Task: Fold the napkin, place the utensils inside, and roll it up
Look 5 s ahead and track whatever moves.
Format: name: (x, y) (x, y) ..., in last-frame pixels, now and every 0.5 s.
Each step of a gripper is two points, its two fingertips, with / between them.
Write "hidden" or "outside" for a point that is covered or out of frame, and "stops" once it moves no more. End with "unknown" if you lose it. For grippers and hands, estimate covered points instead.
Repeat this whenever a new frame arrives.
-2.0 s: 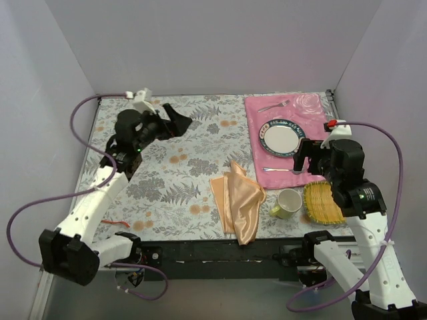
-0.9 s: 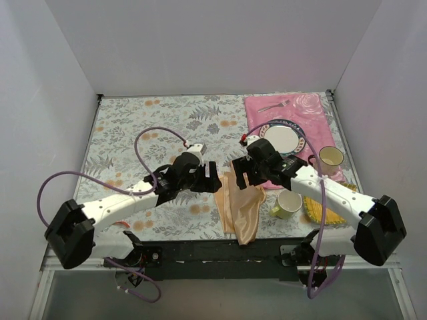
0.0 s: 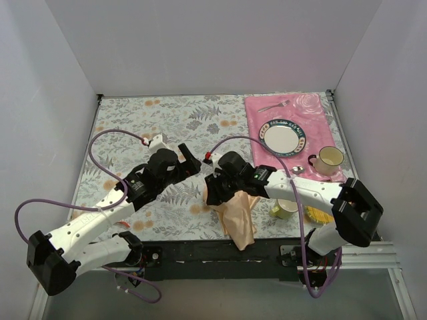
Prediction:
orange satin napkin: (233, 205) (233, 205) (233, 205) (211, 146) (191, 105) (191, 164) (189, 151) (192, 157) (197, 167) (200, 172) (196, 156)
robot's left gripper: (179, 172)/(200, 162) (196, 192)/(216, 185) (205, 205)/(214, 202) (189, 137)/(190, 136) (142, 103)/(144, 102) (137, 148)/(138, 147) (111, 108)/(112, 107) (130, 137)/(150, 126) (171, 142)/(179, 137) (180, 149)/(184, 146) (181, 127)/(185, 124)
robot's right gripper: (207, 202)/(213, 198) (226, 177)/(241, 168) (231, 187)/(232, 186) (215, 126)/(215, 126) (236, 100)/(236, 100) (240, 149)/(240, 149) (241, 122)/(241, 122) (235, 167)/(250, 161) (216, 175)/(225, 171) (212, 181)/(215, 180) (215, 179)/(218, 178)

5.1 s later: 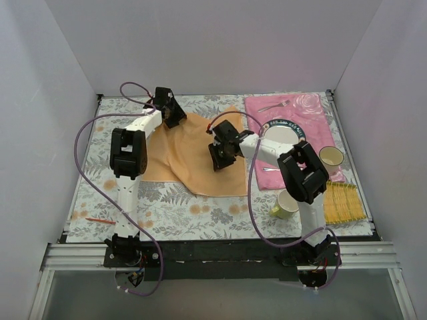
robot's left gripper: (178, 124)/(185, 118) (142, 149)/(158, 137) (134, 177)/(144, 168) (135, 181)/(142, 175) (137, 179)/(138, 178) (137, 178)/(138, 177) (137, 178)/(138, 177) (137, 178)/(138, 177) (136, 174)/(137, 173) (125, 119)/(125, 118) (67, 85)/(67, 84)
robot's right gripper: (216, 169)/(219, 168) (224, 170)/(239, 168) (241, 174)/(251, 175) (245, 175)/(254, 176) (247, 187)/(258, 189) (245, 193)/(255, 195) (246, 189)/(256, 191) (246, 186)/(255, 188) (249, 188)/(249, 188) (236, 143)/(236, 143) (259, 110)/(259, 110)

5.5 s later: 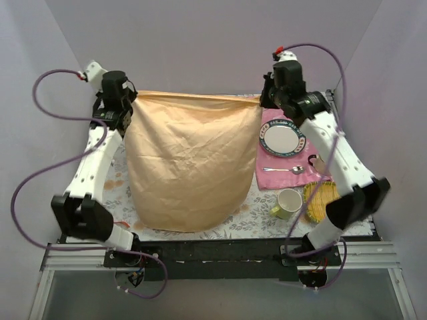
orange satin napkin: (191, 159) (187, 157) (188, 153) (188, 153) (188, 153) (188, 153) (188, 153) (188, 153) (188, 153) (188, 152) (187, 149)
robot's left gripper: (122, 90)/(123, 89) (139, 123)/(140, 122) (136, 108)/(147, 99) (148, 119)/(158, 110) (159, 157)/(165, 151) (151, 184)/(159, 177) (151, 157)/(161, 147) (141, 130)/(147, 117) (145, 120)/(147, 109) (148, 102)/(148, 96) (144, 102)/(148, 90)
robot's right gripper: (262, 98)/(262, 98) (241, 113)/(241, 113) (238, 99)/(243, 99) (236, 104)/(249, 106) (221, 154)/(228, 153) (236, 187)/(244, 186) (230, 176)/(240, 174) (220, 169)/(231, 167) (221, 174)/(231, 173) (222, 174)/(232, 173) (225, 169)/(236, 168)

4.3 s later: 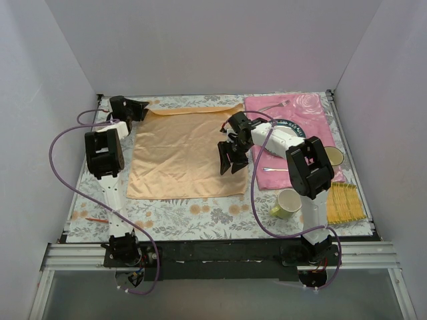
robot's left gripper: (148, 109)/(148, 103) (146, 98)/(146, 86) (177, 132)/(187, 123) (191, 161)/(205, 153) (192, 162)/(206, 155) (215, 174)/(226, 171) (217, 179)/(223, 178) (213, 181)/(219, 180) (216, 179)/(219, 179) (231, 181)/(232, 181) (238, 179)/(246, 179)
robot's right gripper: (222, 173)/(232, 172) (223, 171)/(234, 170) (237, 184)/(250, 182) (233, 184)/(244, 184) (223, 163)/(234, 162) (245, 170)/(258, 171) (251, 170)/(263, 171) (252, 171)/(265, 173) (252, 173)/(265, 175) (254, 173)/(266, 175) (262, 170)/(276, 171)

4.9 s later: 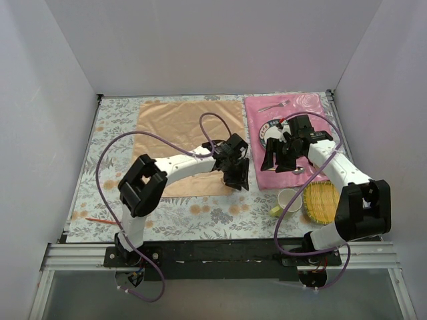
robot's left gripper: (241, 188)/(248, 188) (220, 180)/(230, 177) (224, 187)/(234, 183) (227, 187)/(236, 183) (243, 189)/(253, 187) (217, 175)/(227, 172) (172, 167)/(178, 161) (160, 190)/(166, 183) (123, 196)/(127, 187) (126, 200)/(130, 193) (126, 201)/(132, 192)
robot's right gripper: (262, 169)/(275, 171) (260, 170)/(274, 172) (260, 170)/(273, 172) (260, 170)/(273, 172) (263, 169)/(276, 171) (254, 169)/(267, 170) (240, 180)/(247, 179) (242, 192)/(249, 191) (236, 176)/(246, 175) (239, 181)/(249, 180) (240, 181)/(250, 179)

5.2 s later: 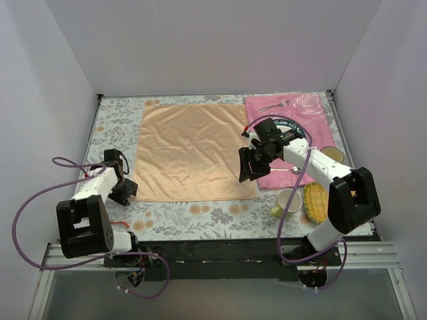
orange satin napkin: (193, 153) (193, 154) (192, 155) (190, 158) (201, 149) (206, 144) (209, 142) stops
robot's left gripper: (128, 204)/(133, 196) (129, 204)/(133, 198) (126, 202)/(127, 201) (132, 178)/(133, 177) (197, 138)/(198, 138) (214, 118)/(216, 117) (227, 105)/(228, 104) (230, 109)/(231, 109) (229, 110)/(230, 110) (228, 114)/(229, 114) (219, 112)/(235, 107)
robot's right gripper: (240, 180)/(250, 179) (242, 180)/(252, 179) (243, 181)/(253, 180) (247, 179)/(256, 178) (262, 168)/(272, 168) (265, 172)/(275, 172) (265, 173)/(276, 173) (265, 173)/(276, 174) (265, 175)/(276, 176) stops

